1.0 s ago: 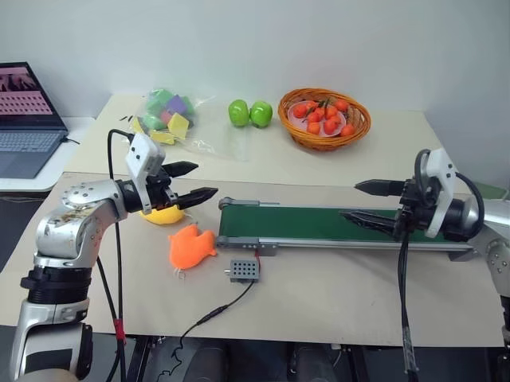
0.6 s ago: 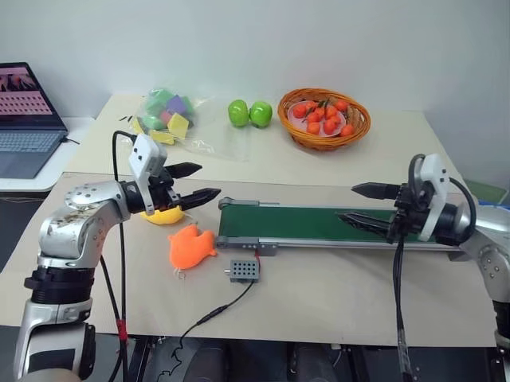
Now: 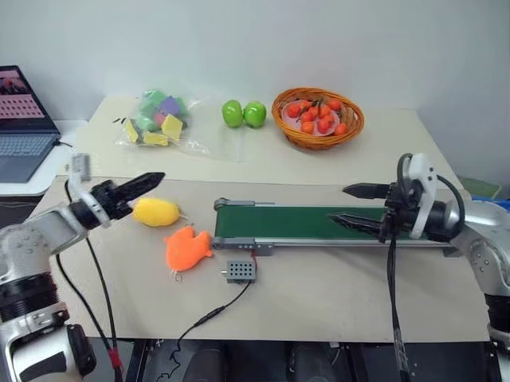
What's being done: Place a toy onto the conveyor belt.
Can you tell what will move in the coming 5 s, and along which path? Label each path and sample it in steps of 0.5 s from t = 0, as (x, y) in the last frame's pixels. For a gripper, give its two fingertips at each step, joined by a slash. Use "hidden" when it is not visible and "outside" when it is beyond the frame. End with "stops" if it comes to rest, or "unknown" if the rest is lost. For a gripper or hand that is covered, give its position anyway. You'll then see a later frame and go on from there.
yellow plush bee toy: (157, 213) (157, 213) (153, 214) (157, 213) (158, 194) (160, 147) (181, 101) (239, 173) (247, 204) (261, 216) (307, 219)
left gripper: (165, 174)/(162, 174) (101, 237)/(96, 215) (124, 233)/(115, 209) (144, 224)/(138, 201) (148, 207)/(143, 180) (156, 169)/(149, 136) (181, 143)/(178, 93) (235, 185)/(240, 175) (240, 217)/(247, 207) (248, 237)/(257, 220) (233, 216)/(229, 177)
right gripper: (328, 216)/(342, 190) (325, 215)/(338, 189) (327, 211)/(340, 184) (331, 209)/(345, 182) (332, 209)/(346, 182) (330, 208)/(344, 181) (328, 207)/(342, 180) (329, 209)/(345, 183) (333, 209)/(350, 183) stops

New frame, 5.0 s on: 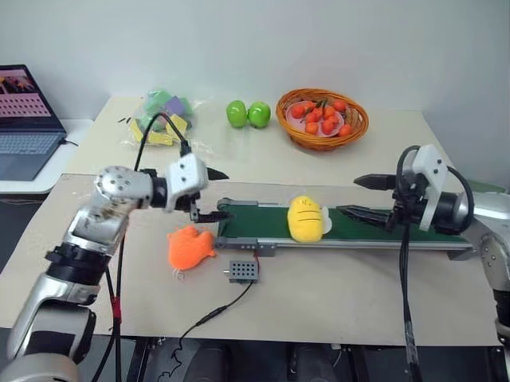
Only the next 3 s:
yellow plush bee toy: (307, 219) (352, 220) (398, 220) (444, 222) (483, 226) hidden hidden
left gripper: (233, 216)/(229, 177) (218, 208)/(208, 182) (224, 190)/(211, 164) (232, 181)/(219, 154) (235, 179)/(222, 152) stops
right gripper: (335, 208)/(353, 181) (347, 204)/(361, 173) (350, 202)/(363, 171) (349, 199)/(363, 167) (348, 196)/(363, 166) stops

